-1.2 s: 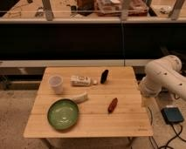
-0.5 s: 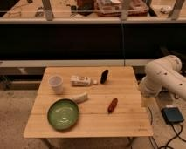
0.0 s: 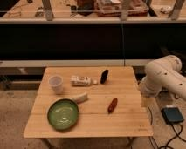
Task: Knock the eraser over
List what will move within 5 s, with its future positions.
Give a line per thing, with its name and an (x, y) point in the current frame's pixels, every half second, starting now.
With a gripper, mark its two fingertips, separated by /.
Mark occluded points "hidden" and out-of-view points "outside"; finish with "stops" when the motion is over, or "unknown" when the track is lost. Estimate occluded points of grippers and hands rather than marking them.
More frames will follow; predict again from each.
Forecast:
robot's right gripper: (141, 105)/(137, 88) (140, 103)/(137, 88) (127, 87)/(126, 82) (121, 84)/(120, 79) (118, 83)/(117, 78) (116, 82)/(115, 77) (114, 81)/(113, 76) (112, 79)/(111, 74) (108, 77)/(108, 72) (106, 75)/(105, 71) (102, 75)/(102, 70)

